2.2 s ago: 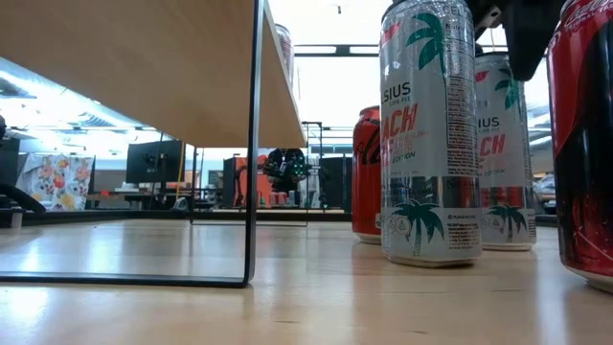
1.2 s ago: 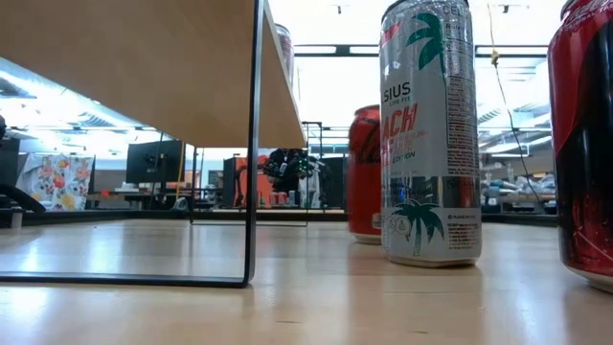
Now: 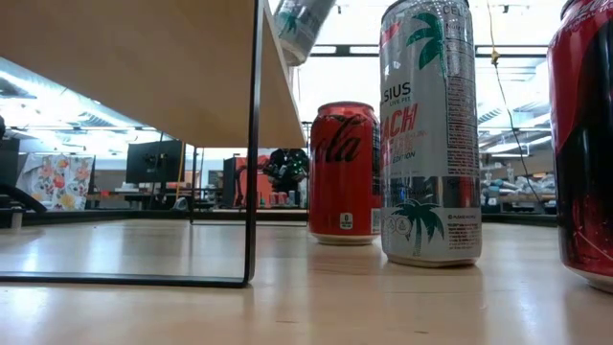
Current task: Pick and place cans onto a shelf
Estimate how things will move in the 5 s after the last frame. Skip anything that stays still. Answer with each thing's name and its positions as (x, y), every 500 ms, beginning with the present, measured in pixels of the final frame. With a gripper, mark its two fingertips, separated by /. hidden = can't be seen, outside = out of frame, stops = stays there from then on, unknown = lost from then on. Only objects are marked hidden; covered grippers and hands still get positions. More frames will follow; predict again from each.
silver Celsius can with palm trees: (305, 17) (289, 6) (282, 4) (275, 3) (271, 2) hidden hidden hidden hidden hidden hidden
robot's left gripper: outside outside outside outside (257, 13)/outside (257, 9)/outside (250, 3)/outside outside outside outside outside

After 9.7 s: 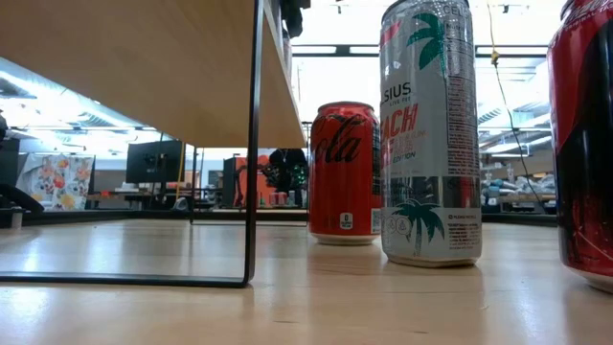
robot's right gripper: outside/(224, 10) outside/(226, 18) outside/(227, 18) outside/(227, 13) outside/(228, 16) outside outside outside outside outside outside

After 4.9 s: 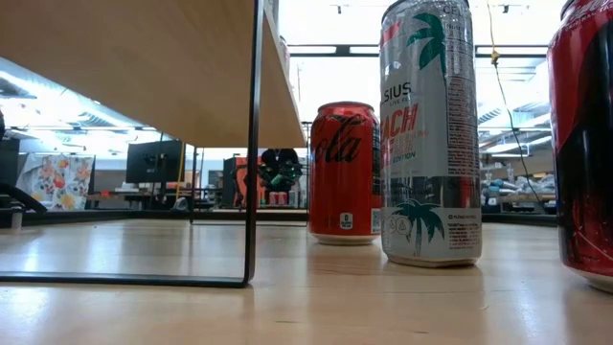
robot's left gripper: outside outside outside (273, 8)/outside (272, 28)/outside (268, 28)/outside (235, 20)/outside (210, 11)/outside (209, 5)/outside (211, 6)/outside (202, 21)/outside
robot's right gripper: outside outside/(341, 2) outside/(336, 7) outside outside outside outside outside outside outside outside

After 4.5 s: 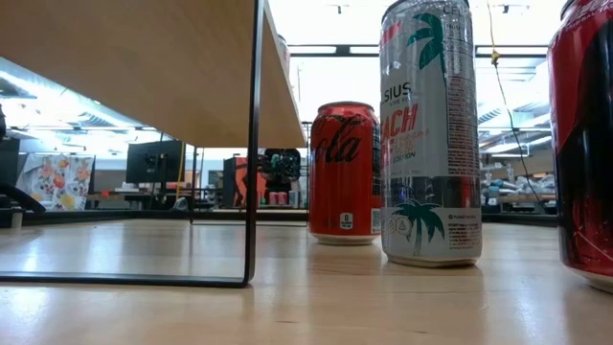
robot's left gripper: (211, 6)/outside (202, 21)/outside (199, 23)/outside (198, 25)/outside (205, 29)/outside (210, 18)/outside outside outside outside (168, 5)/outside (153, 74)/(150, 64)
robot's right gripper: outside outside outside outside outside outside outside outside/(350, 30) outside/(337, 37) (298, 16)/(317, 50) (299, 32)/(318, 60)

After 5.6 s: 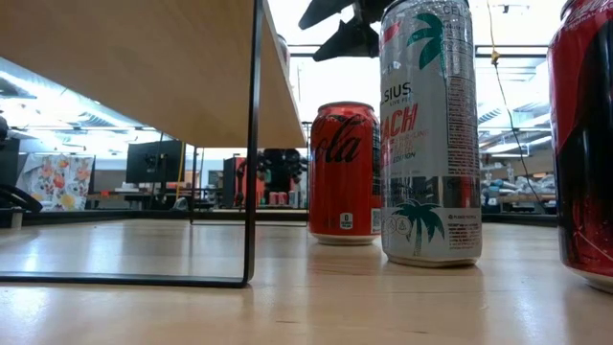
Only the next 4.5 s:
silver Celsius can with palm trees: (429, 131) (429, 131) (429, 131) (429, 131) (429, 131) (429, 131) (429, 131) (431, 131) (445, 125) (459, 113)
robot's left gripper: (179, 97)/(179, 89) (167, 61)/(165, 50) (179, 15)/outside outside outside outside outside outside outside outside
robot's right gripper: (300, 30)/(315, 61) outside/(342, 47) outside/(407, 37) (347, 55)/(363, 92) (353, 73)/(355, 106) outside/(355, 38) outside/(367, 21) outside/(396, 67) (406, 51)/(386, 98) (437, 41)/(414, 82)

